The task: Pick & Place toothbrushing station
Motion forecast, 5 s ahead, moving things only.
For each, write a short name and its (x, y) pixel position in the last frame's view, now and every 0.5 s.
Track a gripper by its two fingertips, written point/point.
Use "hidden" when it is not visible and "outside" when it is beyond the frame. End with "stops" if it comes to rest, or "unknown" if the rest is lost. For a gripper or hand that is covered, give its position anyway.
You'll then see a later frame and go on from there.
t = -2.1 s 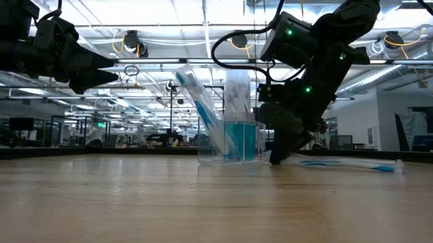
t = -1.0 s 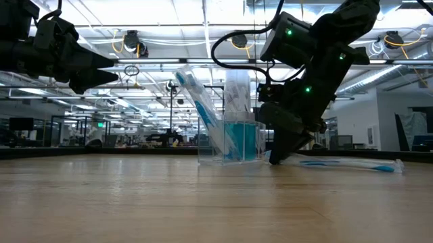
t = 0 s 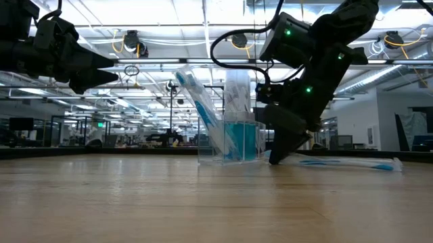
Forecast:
wrapped blue and white toothbrush: (331, 161) (340, 159) (293, 108) (241, 57) (227, 62) (218, 90) (214, 107) (214, 111) stops
robot's right gripper: (278, 159)/(280, 158) (278, 158)/(280, 158) (249, 96)/(251, 98) (213, 6)/(214, 11) (212, 10)/(214, 14) (204, 42)/(206, 45) (198, 66)/(200, 69) (197, 80)/(200, 83) (197, 82)/(199, 84) (196, 81)/(201, 86) (194, 76)/(202, 85)

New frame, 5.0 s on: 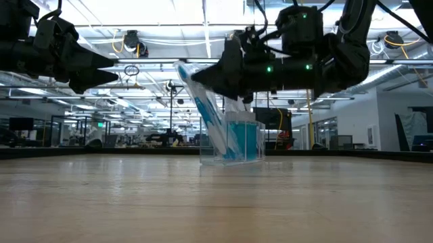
robot's right gripper: (194, 76)/(202, 85) (204, 60)/(212, 69) (226, 28)/(231, 40) (265, 15)/(264, 28) (293, 47)/(291, 57) (319, 32)/(309, 48) (338, 16)/(324, 34) (349, 17)/(333, 34) (357, 15)/(340, 31) (359, 23)/(342, 38) (359, 29)/(342, 44)

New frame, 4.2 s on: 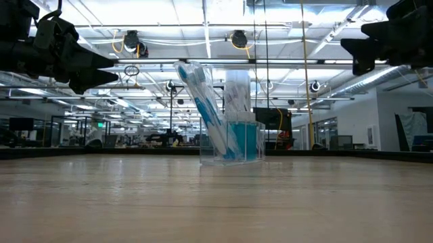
robot's right gripper: (358, 18)/(341, 33) (359, 24)/(342, 40) (356, 35)/(341, 49) (355, 41)/(340, 54) (355, 38)/(340, 51) stops

